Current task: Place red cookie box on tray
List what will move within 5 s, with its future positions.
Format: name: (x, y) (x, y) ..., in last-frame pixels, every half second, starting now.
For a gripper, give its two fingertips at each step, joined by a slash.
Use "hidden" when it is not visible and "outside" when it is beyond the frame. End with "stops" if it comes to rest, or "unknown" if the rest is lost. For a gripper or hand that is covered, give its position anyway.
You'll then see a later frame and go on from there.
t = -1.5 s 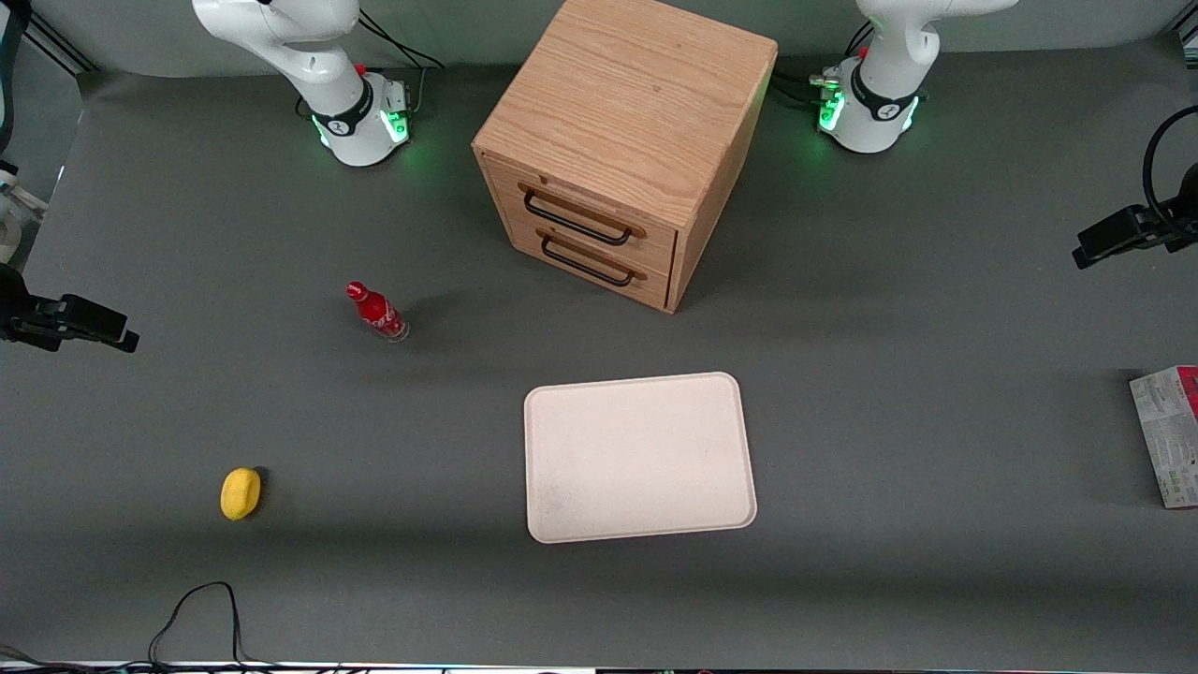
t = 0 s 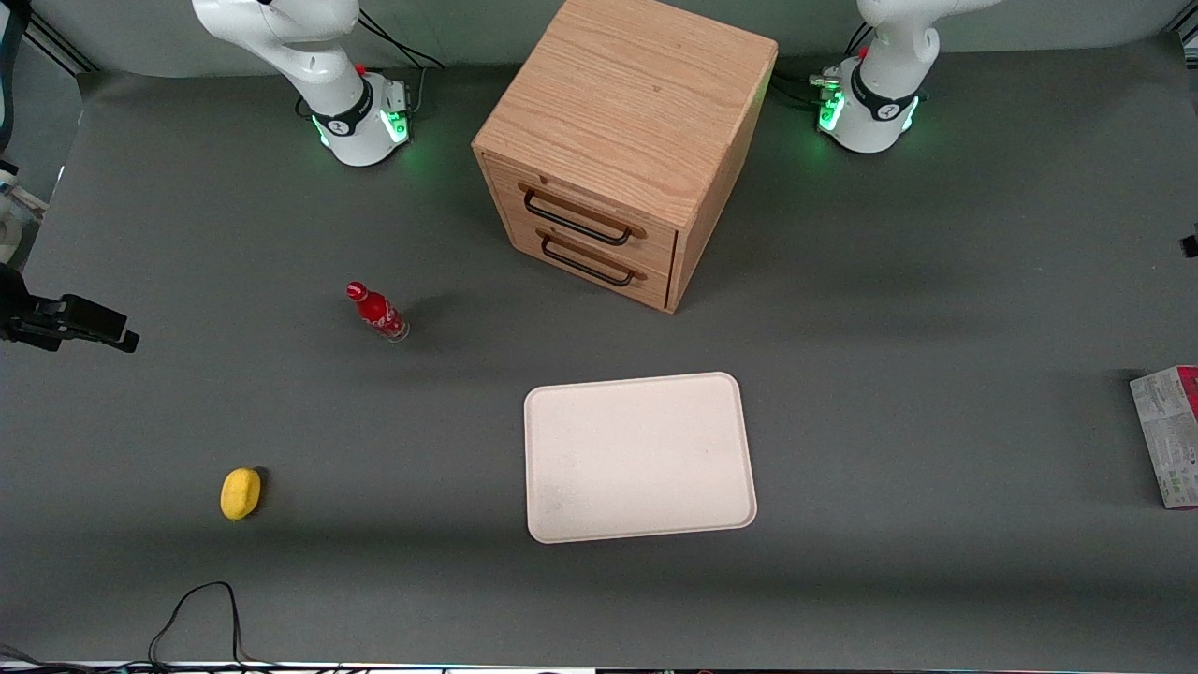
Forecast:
right gripper: outside outside outside outside (1181, 405)/(1195, 403) (1154, 417)/(1192, 414) (1166, 417)/(1190, 415) (1176, 413)/(1194, 411) (1179, 404)/(1196, 403) outside outside

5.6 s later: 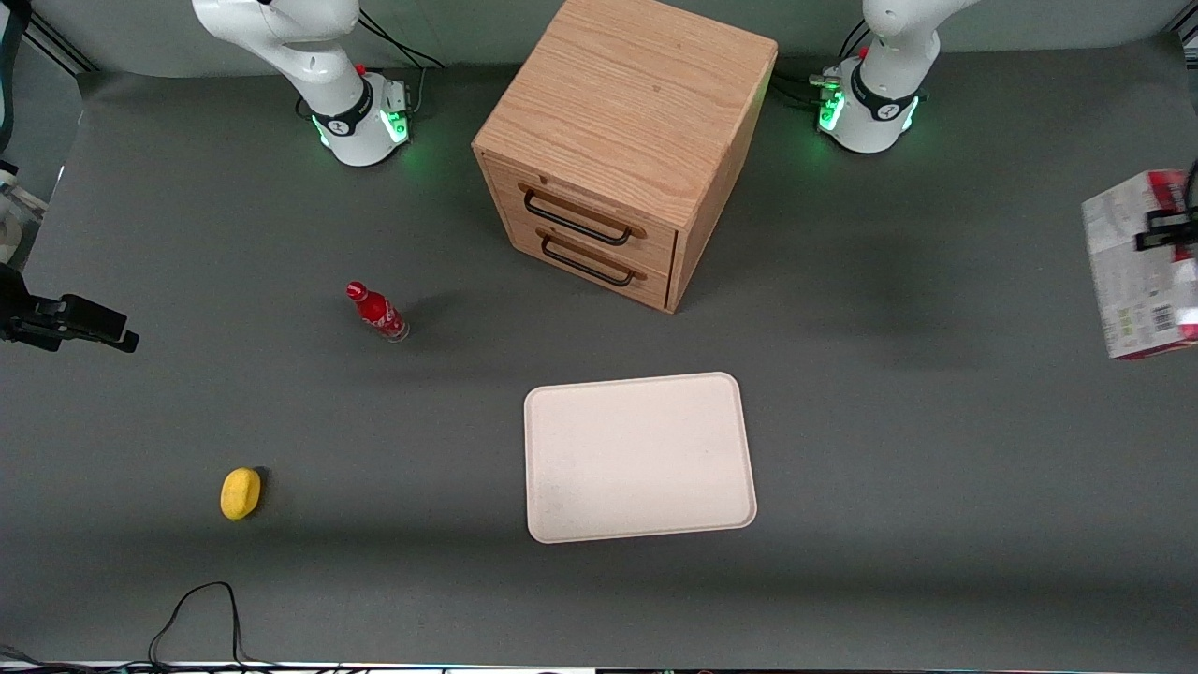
red cookie box: (1146, 264) (972, 298) (819, 374) (768, 418) (737, 442) (729, 443) stops
right gripper: (1136, 241)/(1161, 238) (955, 274)/(977, 270) (795, 355)/(817, 351) (750, 406)/(773, 403) (723, 433)/(745, 431) (717, 435)/(738, 433) (710, 436)/(733, 434) (706, 436)/(739, 433) (709, 435)/(746, 431) (745, 431)/(783, 428) (817, 407)/(858, 403)

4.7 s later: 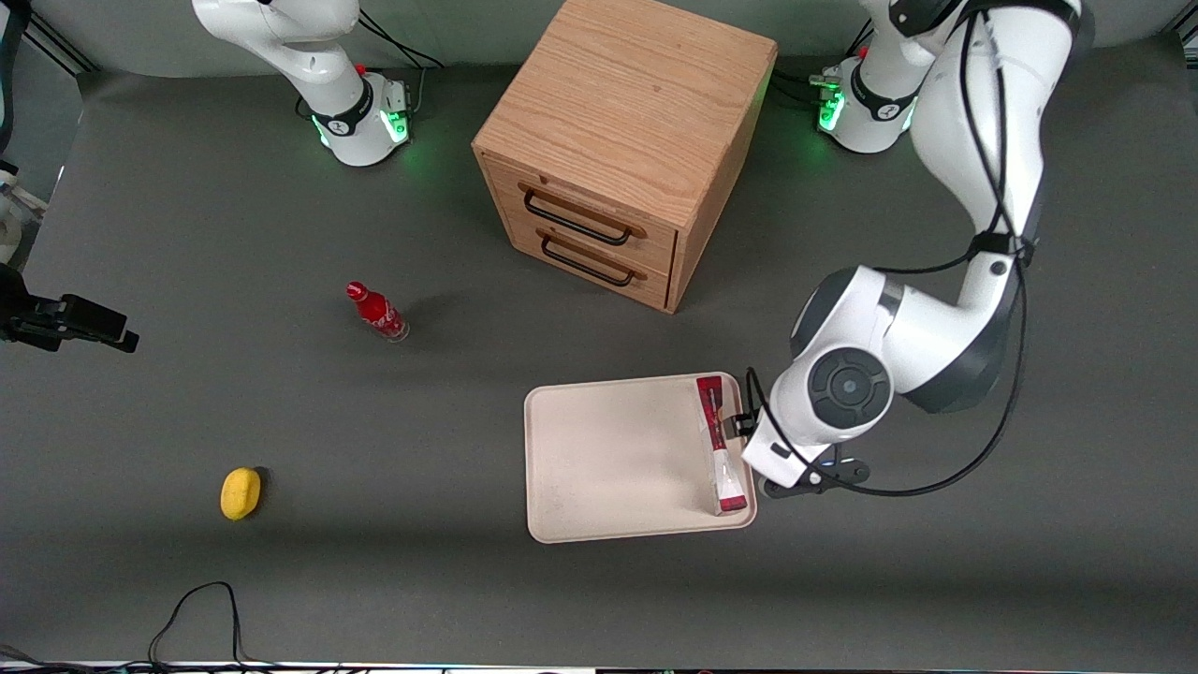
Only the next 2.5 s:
right gripper: (771, 427)/(811, 423) (857, 389)/(900, 385) (973, 337)/(1020, 331) outside outside (1119, 253)/(1161, 243)

